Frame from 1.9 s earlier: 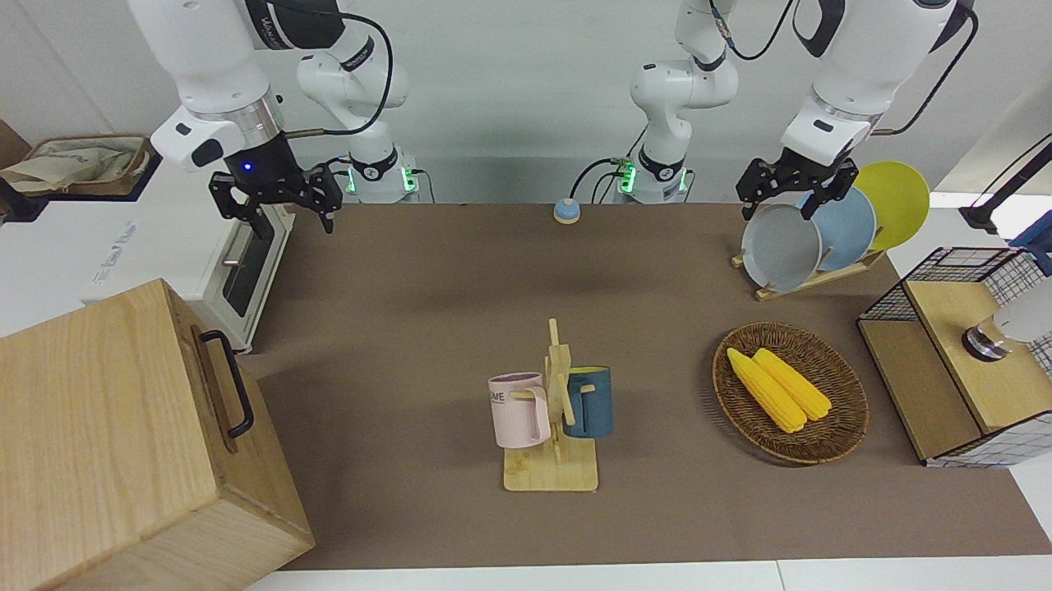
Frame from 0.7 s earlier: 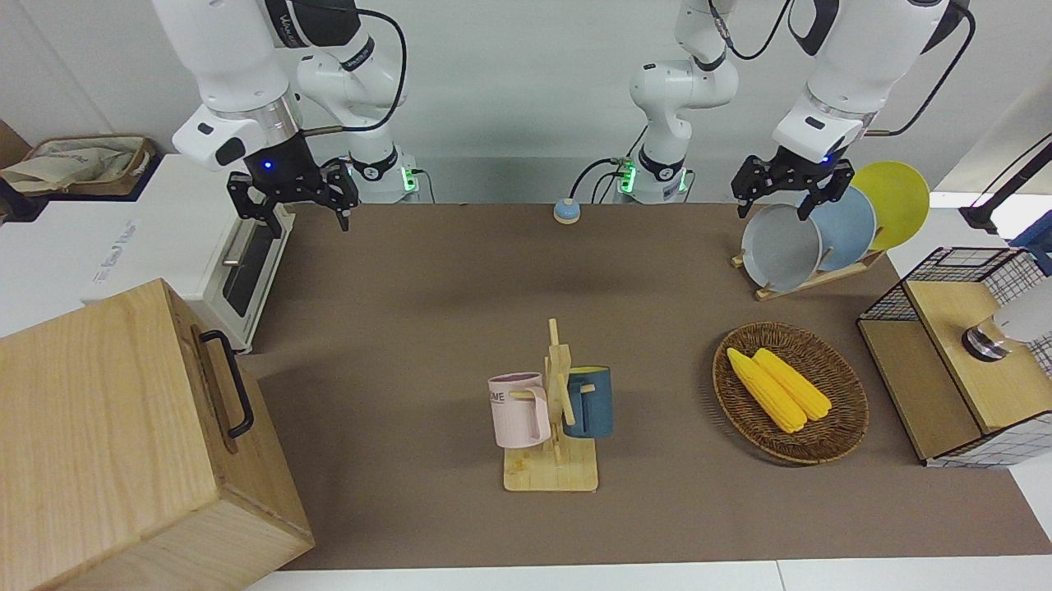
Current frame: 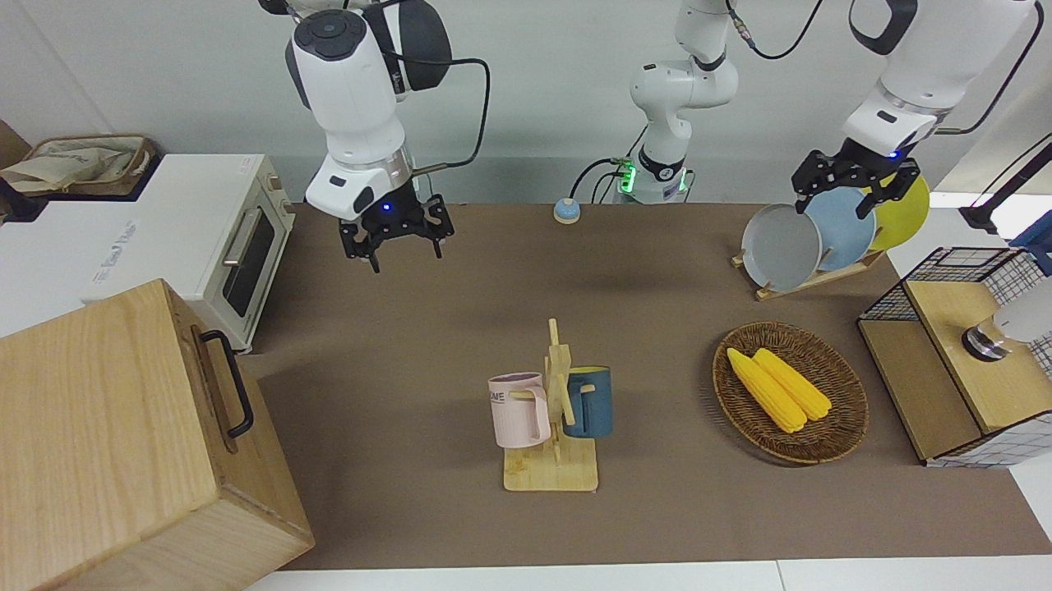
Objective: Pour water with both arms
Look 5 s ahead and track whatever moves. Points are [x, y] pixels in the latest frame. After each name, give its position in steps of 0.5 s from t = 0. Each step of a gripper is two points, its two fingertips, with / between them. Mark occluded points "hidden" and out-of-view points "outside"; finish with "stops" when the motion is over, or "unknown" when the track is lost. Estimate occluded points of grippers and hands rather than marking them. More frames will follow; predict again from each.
pink mug: [519, 410] [519, 410] [519, 410] [519, 410] [519, 411] [519, 412] [516, 413] [504, 415] [478, 412] [451, 409] [423, 404]
left gripper: [376, 273]/[441, 258] [426, 323]/[485, 304] [443, 360]/[498, 338] [458, 395]/[509, 372] [471, 411]/[511, 389] [483, 410]/[503, 392] [484, 410]/[495, 395] [473, 412]/[483, 397] [447, 409]/[457, 394] [420, 405]/[430, 391] [392, 400]/[402, 386]
right gripper: [799, 212]/[861, 218] [898, 198]/[965, 204] [931, 208]/[999, 218] [960, 220]/[1028, 234] [981, 244]/[1044, 258] [996, 280]/[1048, 288] [998, 304]/[1047, 307] [991, 314]/[1041, 313] [992, 317]/[1036, 313] [995, 320]/[1033, 312] [1001, 323]/[1035, 313]

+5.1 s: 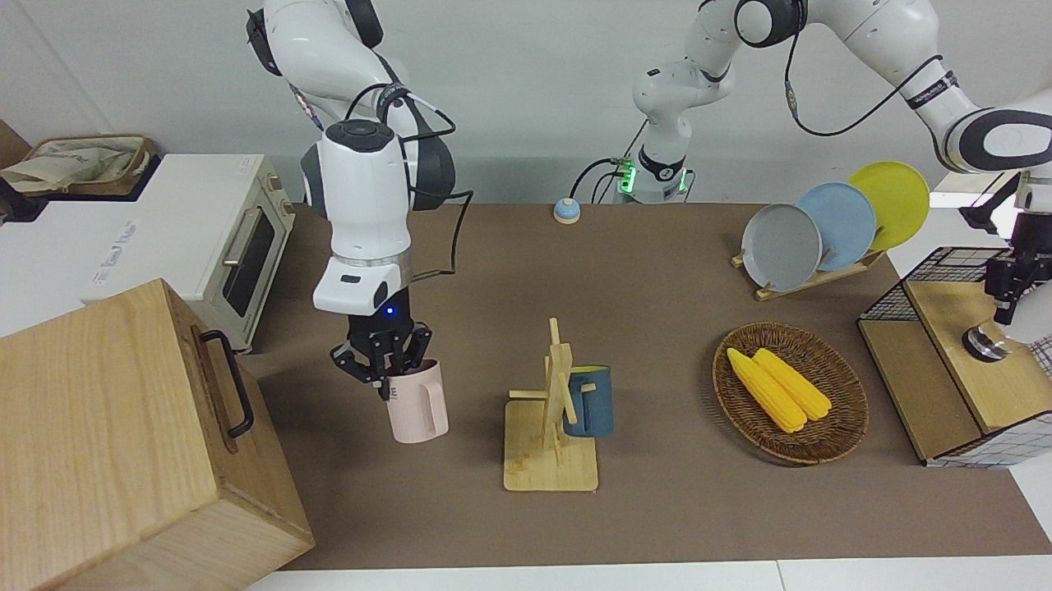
pink mug: [416, 402] [402, 376] [437, 341] [496, 304] [542, 304] [587, 304] [618, 308] [623, 315] stops
white bottle with steel rim: [1019, 318] [1025, 311] [1021, 281] [1008, 243] [945, 236] [881, 230] [832, 227] [800, 229] [780, 231] [765, 233] [731, 236]
left gripper: [385, 399]/[394, 384] [374, 374]/[386, 358] [412, 337]/[425, 324] [473, 297]/[487, 287] [524, 296]/[536, 287] [575, 296]/[586, 287] [609, 298]/[621, 291] [616, 304]/[628, 299] [617, 300]/[633, 299] [575, 281]/[604, 286] [491, 261]/[538, 269]
right gripper: [1003, 323]/[1036, 314] [1015, 311]/[1045, 303] [1013, 280]/[1043, 272] [1000, 241]/[1031, 235] [927, 240]/[963, 233] [855, 239]/[895, 231] [801, 237]/[843, 229] [771, 238]/[812, 229] [750, 240]/[791, 230] [737, 240]/[778, 231] [705, 240]/[748, 234]

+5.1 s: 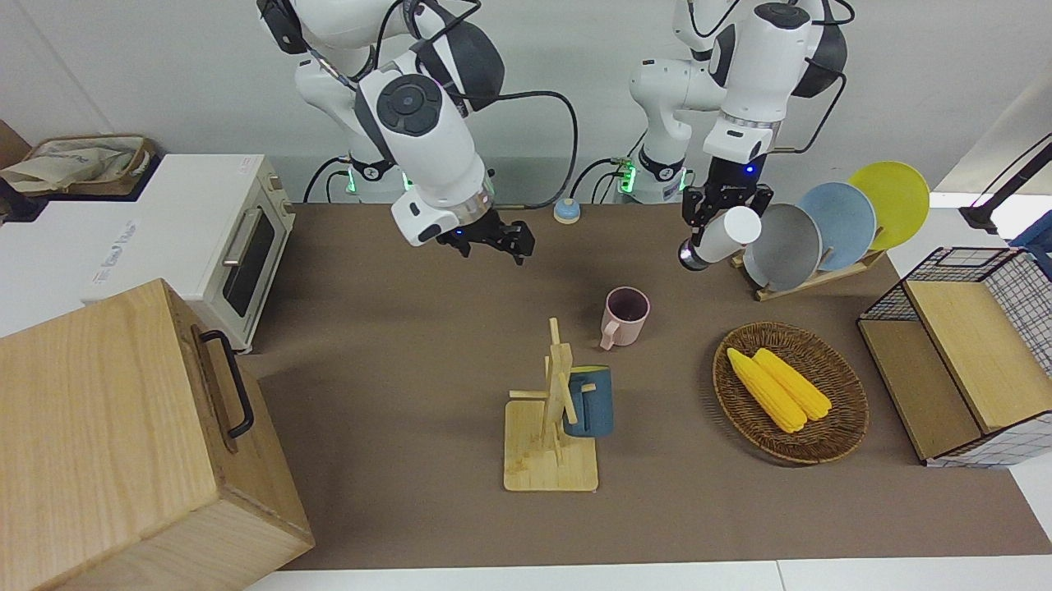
white bottle with steel rim: [722, 236] [684, 238] [659, 235] [650, 240] [644, 244] [639, 247] [635, 251] [633, 253] stops
left gripper: [468, 256]/[521, 264] [384, 265]/[445, 267] [319, 256]/[383, 251] [304, 250]/[370, 242] [298, 246]/[364, 238] [295, 243]/[362, 236] [291, 240]/[359, 234] [284, 238]/[352, 233] stops
right gripper: [697, 240]/[740, 235] [662, 240]/[704, 236] [638, 238]/[679, 235] [629, 243]/[670, 240] [622, 247]/[664, 244] [618, 251]/[660, 247] [614, 253]/[657, 250] stops

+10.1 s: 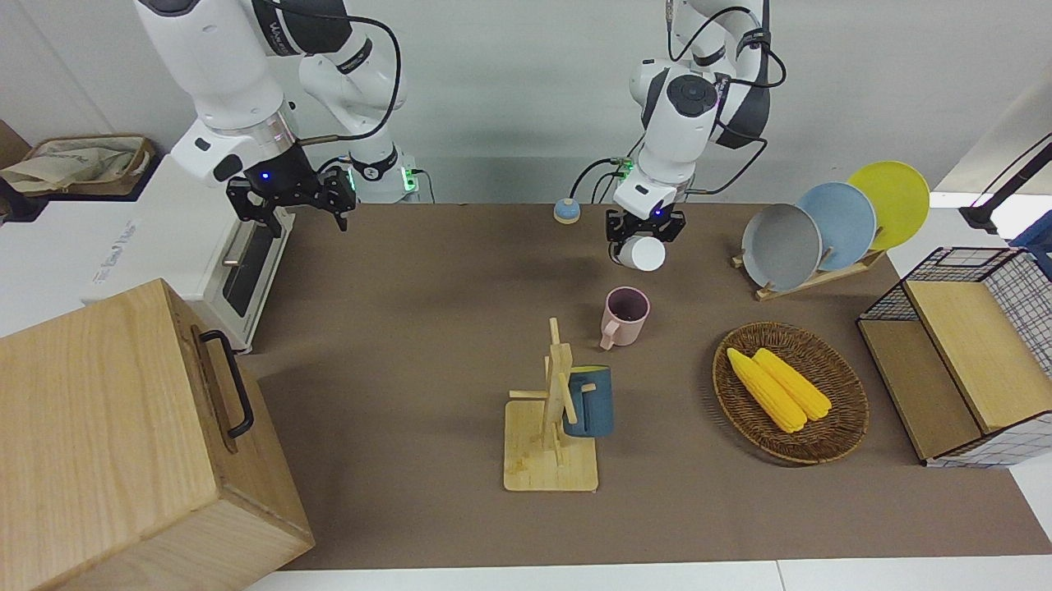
white bottle with steel rim: [641, 251] [685, 266] [754, 271] [845, 264] [935, 257] [996, 253] [1017, 270] [1023, 289] [1027, 308] [1025, 312] [1022, 315]
right gripper: [616, 256]/[661, 251] [657, 273]/[703, 265] [728, 281]/[771, 271] [815, 276]/[857, 264] [901, 271]/[944, 257] [964, 265]/[1005, 252] [1007, 264]/[1041, 255] [1015, 283]/[1047, 274] [1017, 304]/[1049, 294] [1013, 312]/[1045, 302] [1007, 317]/[1040, 307]

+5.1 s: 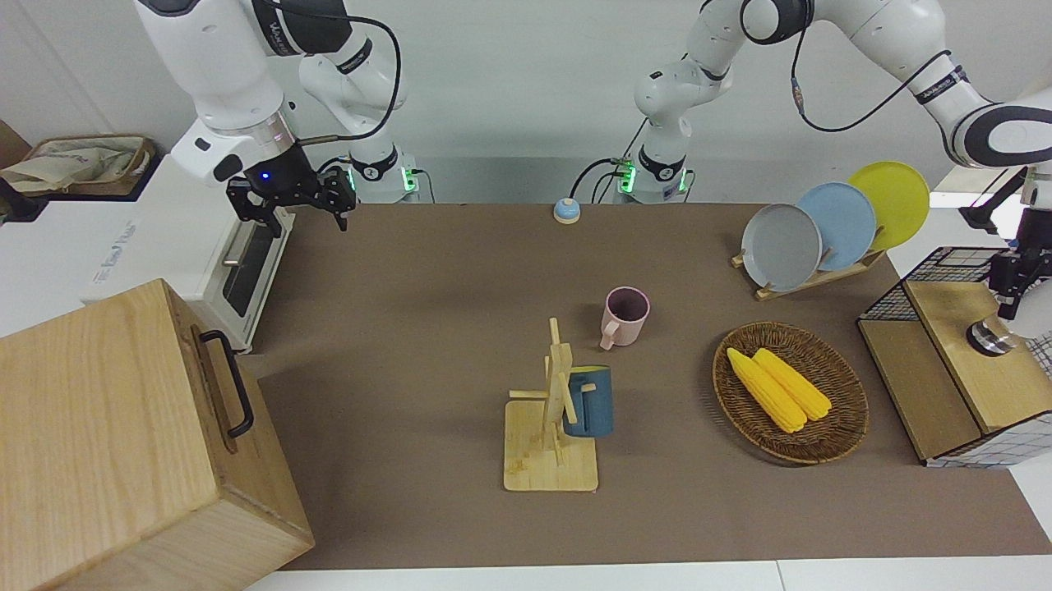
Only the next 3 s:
right gripper: [1006, 318]/[1039, 309] [1006, 314]/[1044, 306] [1006, 309]/[1050, 304] [1001, 281]/[1050, 278] [967, 252]/[1022, 252] [905, 230]/[960, 230] [843, 212]/[897, 212]

